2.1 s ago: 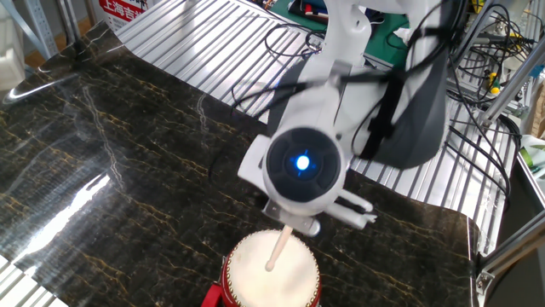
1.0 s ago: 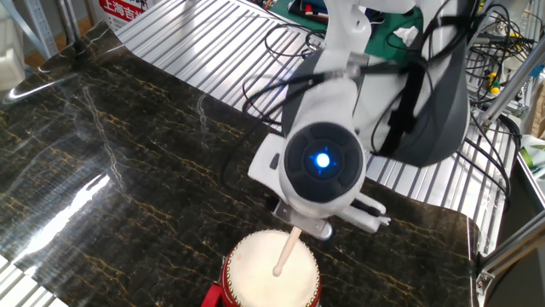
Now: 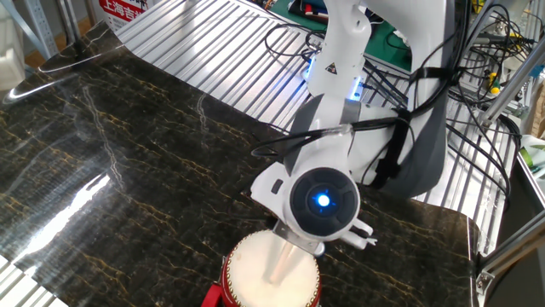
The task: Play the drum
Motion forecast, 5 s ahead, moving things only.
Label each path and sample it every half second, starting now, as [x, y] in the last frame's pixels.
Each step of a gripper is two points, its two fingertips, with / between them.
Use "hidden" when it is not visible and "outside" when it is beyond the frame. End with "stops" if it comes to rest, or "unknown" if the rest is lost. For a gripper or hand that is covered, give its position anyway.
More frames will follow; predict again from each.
wooden drumstick: [291, 243] [296, 238] [301, 232] [299, 240] [294, 245] [289, 249] [283, 255] [280, 264] [279, 267] stops
gripper: [304, 210]/[308, 212] [308, 203]/[312, 205] [312, 206]/[316, 208] [310, 216]/[313, 218] [303, 219]/[307, 221] [297, 224]/[301, 226] [295, 231]/[299, 234] [294, 235]/[298, 238] [291, 239]/[295, 241] stops

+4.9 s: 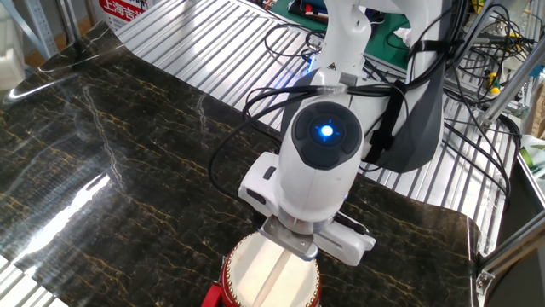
gripper: [291, 241]/[295, 243] [291, 242]/[294, 244] [291, 242]/[294, 245] [291, 242]/[294, 245] [291, 242]/[294, 245] [272, 231]/[313, 256] [266, 222]/[308, 245] [254, 210]/[297, 232] [254, 210]/[297, 232] [254, 210]/[297, 232] [262, 209]/[262, 209]

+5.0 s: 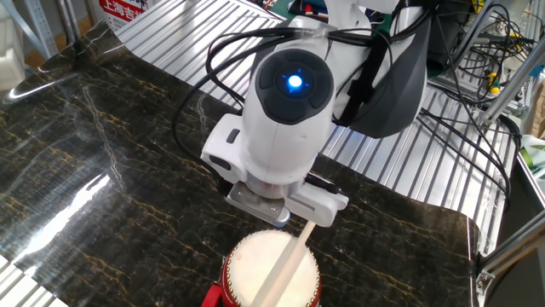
gripper: [263, 209]/[263, 209] [261, 208]/[261, 208] [261, 208]/[261, 208] [249, 200]/[249, 200] [242, 191]/[242, 191] [222, 167]/[222, 167] [221, 158]/[221, 158] [232, 152]/[232, 152] [229, 150]/[229, 150] [225, 145]/[225, 145] [225, 135]/[225, 135]

